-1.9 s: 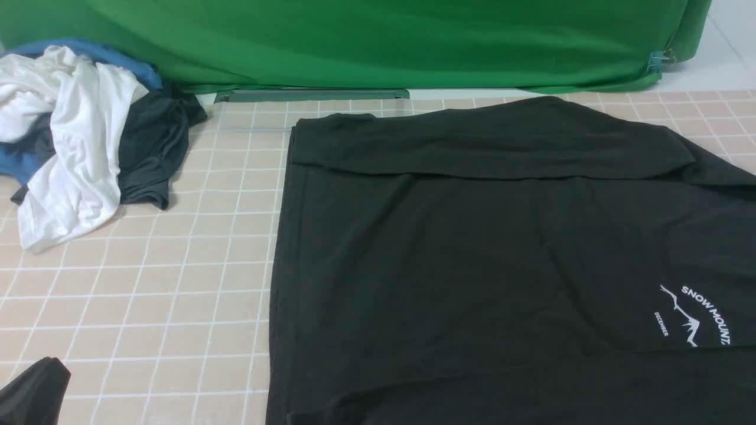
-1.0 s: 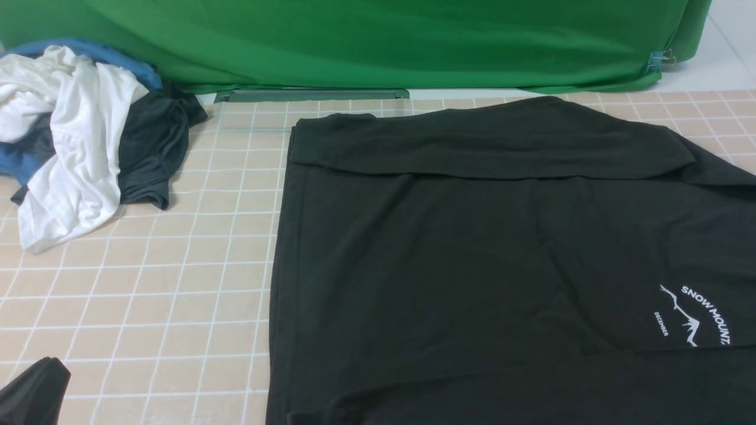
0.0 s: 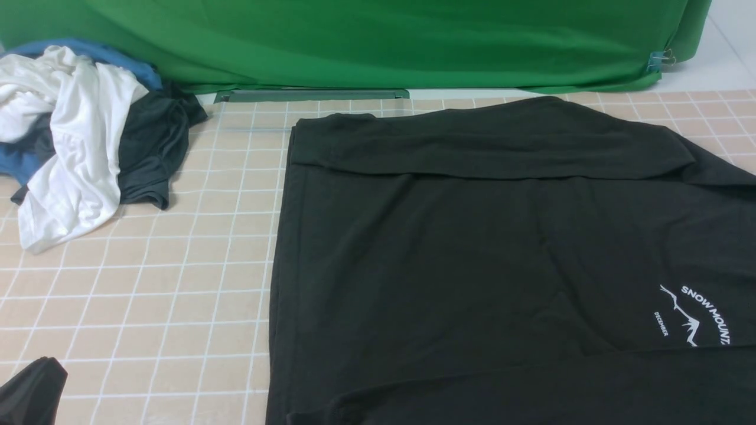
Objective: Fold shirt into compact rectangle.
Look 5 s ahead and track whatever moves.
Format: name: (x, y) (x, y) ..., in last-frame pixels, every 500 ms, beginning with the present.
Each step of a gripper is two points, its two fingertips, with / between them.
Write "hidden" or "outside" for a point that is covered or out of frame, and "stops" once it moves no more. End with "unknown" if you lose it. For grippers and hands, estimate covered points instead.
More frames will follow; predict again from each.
robot's left gripper: (46, 372)/(48, 372) (78, 350)/(78, 348) (25, 324)/(25, 323) outside outside (200, 407)/(201, 406) outside (277, 424)/(323, 422) (298, 413)/(340, 412) (320, 411)/(346, 409) (283, 403)/(317, 406)

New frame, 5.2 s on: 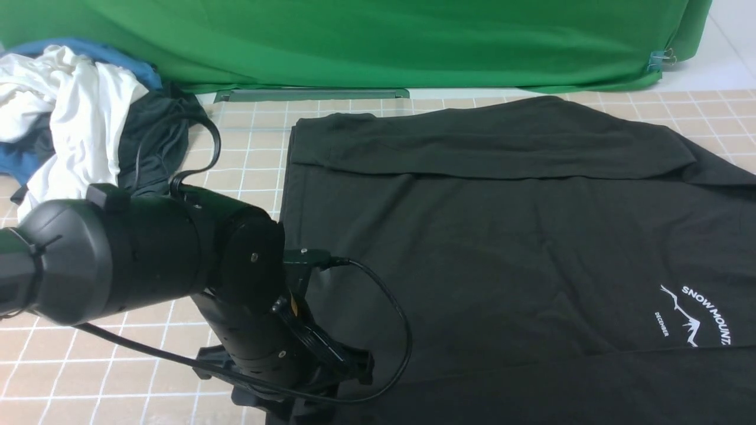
robot's left gripper: (293, 409)/(327, 412) outside (285, 385)/(287, 385) (282, 209)/(284, 209) (291, 233)/(293, 232) (272, 201)/(294, 196) (280, 156)/(310, 144) (295, 158)/(311, 152) (304, 162)/(305, 162) (327, 161)/(330, 160) (320, 174)/(344, 154)

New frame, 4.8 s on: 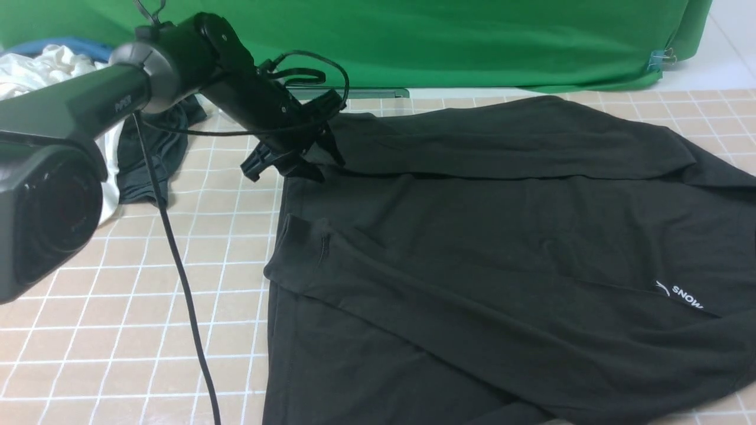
robot's left gripper: (323, 174)/(340, 161) (333, 169)/(353, 145) (337, 150)/(338, 148) (334, 90)/(335, 89) (323, 163)/(325, 162) (313, 285)/(319, 283) (293, 263)/(350, 251) (304, 302)/(331, 296) (303, 270)/(311, 269) (248, 419)/(301, 404) outside
robot's right gripper: outside outside outside outside (746, 249)/(750, 248) (741, 262)/(745, 261) (742, 265)/(745, 264) (742, 270)/(745, 269) (742, 279)/(746, 278) (743, 278)/(747, 277) (742, 268)/(747, 267)

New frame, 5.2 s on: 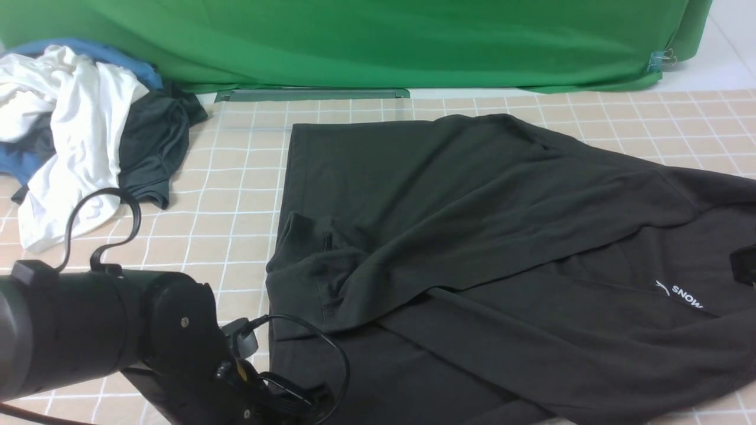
black long-sleeve shirt: (503, 279) (503, 279) (503, 279) (494, 283) (485, 287) (483, 288) (481, 289) (481, 294) (478, 304) stops
robot's left gripper: outside outside (294, 423)/(310, 418) (250, 416)/(252, 416) (210, 402)/(212, 402) (207, 407)/(209, 407) (201, 406)/(203, 406) (200, 401)/(202, 401) (180, 406)/(182, 406) (192, 404)/(193, 403) (192, 403)/(194, 403)
robot's right gripper: (741, 267)/(747, 266) (741, 267)/(748, 266) (740, 267)/(748, 266) (754, 291)/outside outside outside outside outside outside outside outside

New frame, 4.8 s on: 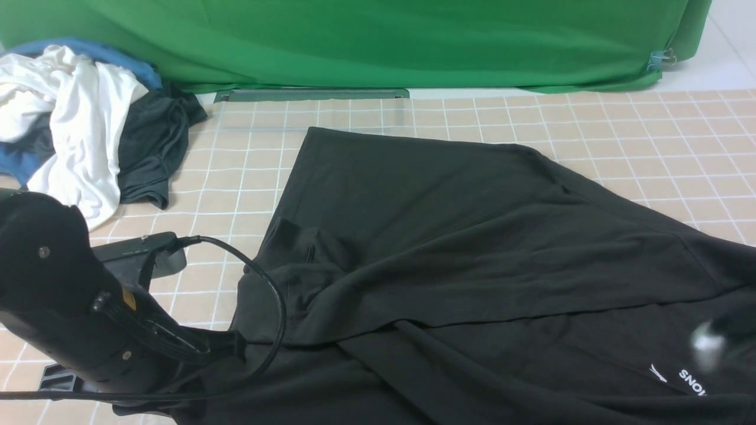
black long-sleeve shirt: (477, 307) (477, 307) (478, 305) (484, 285) (494, 242) (497, 230) (499, 217) (498, 207) (494, 202) stops
robot's left gripper: (192, 403)/(194, 403) (192, 403)/(194, 403) (192, 403)/(194, 403) (208, 316)/(210, 316) (265, 147)/(266, 147) (299, 121)/(300, 121) (300, 123)/(301, 122) (301, 116)/(302, 115) (290, 99)/(292, 98) (221, 116)/(260, 95) (234, 106)/(235, 106)
robot's right gripper: outside outside outside (710, 370)/(712, 365) (665, 229)/(668, 226) (624, 174)/(630, 170) (606, 145)/(624, 137) (541, 182)/(542, 182) (533, 131)/(535, 131) (555, 127)/(557, 127) (446, 179)/(447, 178)

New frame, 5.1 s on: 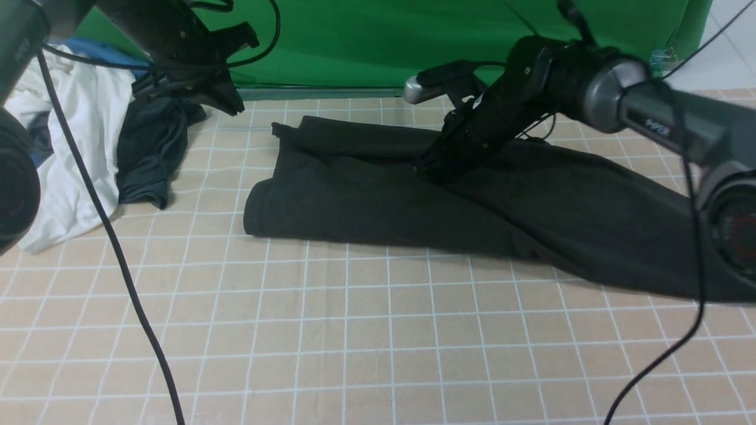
black long-sleeve shirt: (494, 203) (491, 201) (491, 201) (491, 201) (491, 201) (495, 201) (447, 242) (427, 259) (413, 270) (444, 305) (463, 345)
robot's left gripper: (236, 106)/(237, 105) (241, 105)/(242, 104) (257, 106)/(258, 106) (223, 193)/(236, 188) (246, 221)/(293, 210) (273, 223)/(280, 221) (219, 288)/(227, 287) (159, 347)/(169, 347) (162, 340)/(171, 340) (190, 381)/(199, 379) (268, 424)/(277, 424)
robot's right gripper: (431, 176)/(432, 176) (443, 101)/(444, 101) (521, 41)/(523, 41) (626, 91)/(629, 90) (640, 141)/(642, 141) (638, 131)/(640, 130) (720, 182)/(723, 181) (736, 225)/outside (706, 279)/(730, 281) outside outside

